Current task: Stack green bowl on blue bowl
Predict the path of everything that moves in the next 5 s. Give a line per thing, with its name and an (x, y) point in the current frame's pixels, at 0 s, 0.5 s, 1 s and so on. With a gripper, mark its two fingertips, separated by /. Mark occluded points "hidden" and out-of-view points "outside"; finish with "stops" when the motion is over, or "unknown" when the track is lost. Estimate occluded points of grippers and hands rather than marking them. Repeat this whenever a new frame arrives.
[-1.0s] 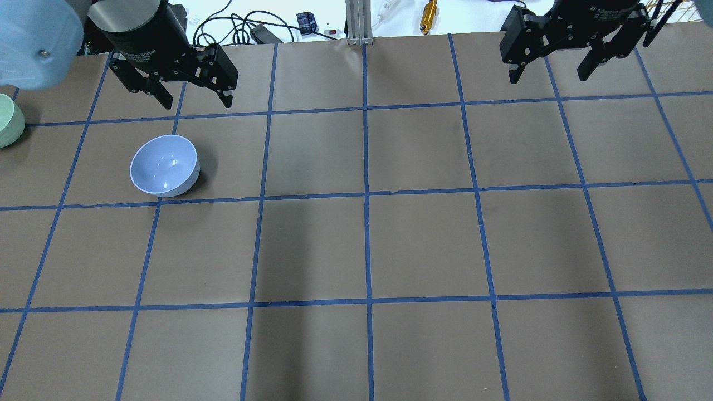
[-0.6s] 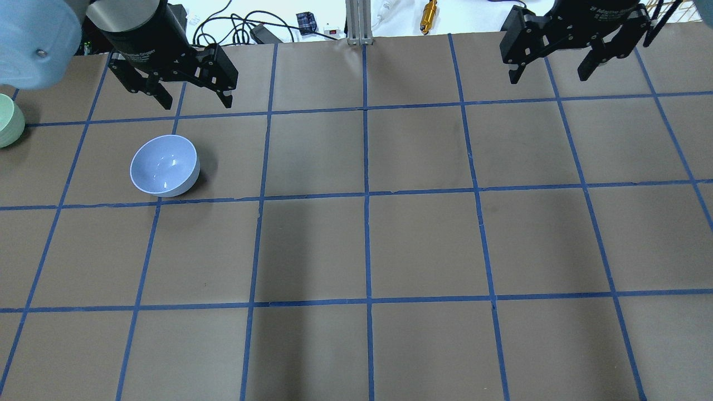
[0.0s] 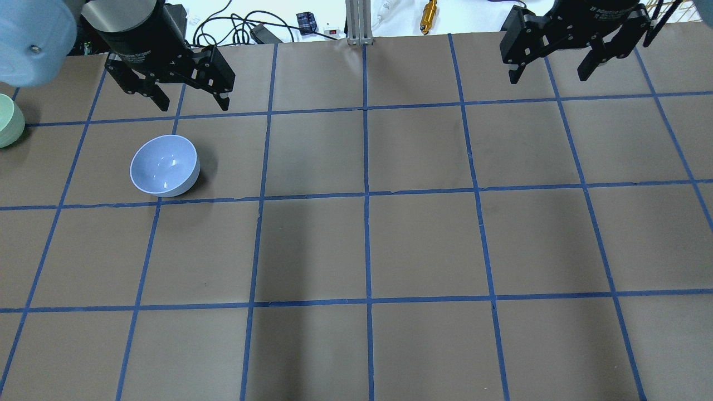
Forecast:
robot's left gripper: (170, 107)/(225, 106) (117, 99)/(172, 105) (5, 96)/(47, 110) outside outside outside outside outside outside outside outside

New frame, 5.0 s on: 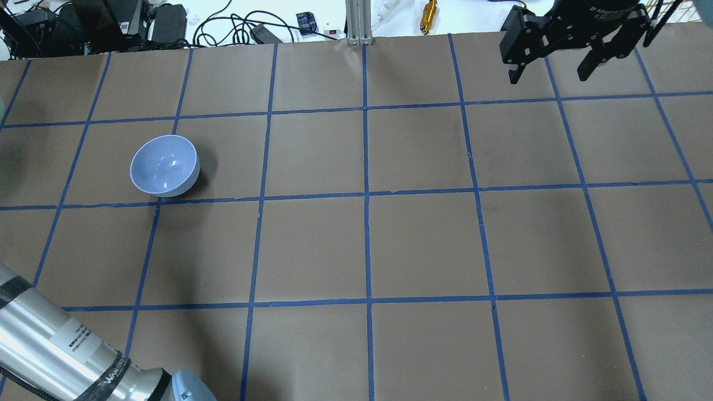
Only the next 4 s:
green bowl: (0, 110) (6, 102) (46, 114) (108, 130) (148, 144) (155, 154) (160, 163) stops
robot's left gripper: outside outside (34, 144)/(34, 146) (110, 158)/(110, 160) (144, 177)/(143, 179) (139, 163)/(143, 186) (108, 138)/(125, 170) (143, 143)/(184, 160) (172, 145)/(228, 149)

